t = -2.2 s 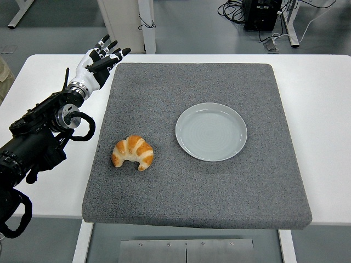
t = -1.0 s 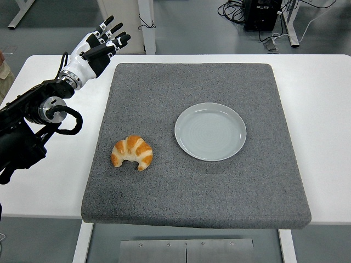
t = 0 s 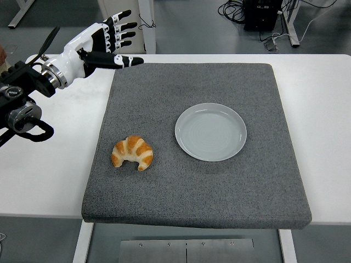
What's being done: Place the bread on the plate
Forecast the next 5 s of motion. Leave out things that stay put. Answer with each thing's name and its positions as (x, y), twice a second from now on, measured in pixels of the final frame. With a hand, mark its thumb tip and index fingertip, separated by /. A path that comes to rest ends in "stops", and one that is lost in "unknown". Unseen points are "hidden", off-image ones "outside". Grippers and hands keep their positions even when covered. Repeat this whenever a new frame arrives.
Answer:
croissant: (133, 152) (133, 152) (133, 152) (133, 152) (133, 152) (133, 153) (134, 152) (135, 150) (134, 151) (119, 120) (106, 81)
black and white robot hand: (143, 61)/(131, 12) (141, 107)/(143, 48) (134, 142)/(146, 85) (134, 158)/(148, 106) (138, 167)/(150, 117) (140, 165)/(151, 116) (140, 163)/(150, 118) (143, 161)/(155, 130) (142, 161)/(152, 139) (127, 129)/(135, 110) (115, 88)/(122, 68)

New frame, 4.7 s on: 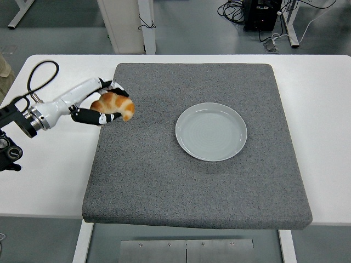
croissant: (112, 106) (102, 67) (113, 46) (153, 41) (185, 44) (212, 81) (225, 111) (216, 126) (212, 129) (211, 131) (210, 131)
black and white robot hand: (121, 115)/(128, 96) (112, 74)/(119, 53) (123, 54)/(131, 32) (162, 50)/(172, 28) (193, 53)/(204, 32) (219, 89)/(230, 71) (232, 120)/(243, 104) (223, 134)/(233, 120) (219, 137)/(229, 122) (218, 138)/(228, 124) (216, 142)/(228, 116)

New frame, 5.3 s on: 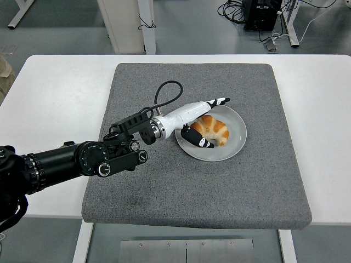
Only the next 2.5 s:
black and white robot hand: (214, 146)/(230, 99) (218, 114)/(231, 60) (207, 67)/(211, 6) (173, 26)/(159, 0) (140, 7)/(122, 0) (131, 6)/(114, 0)

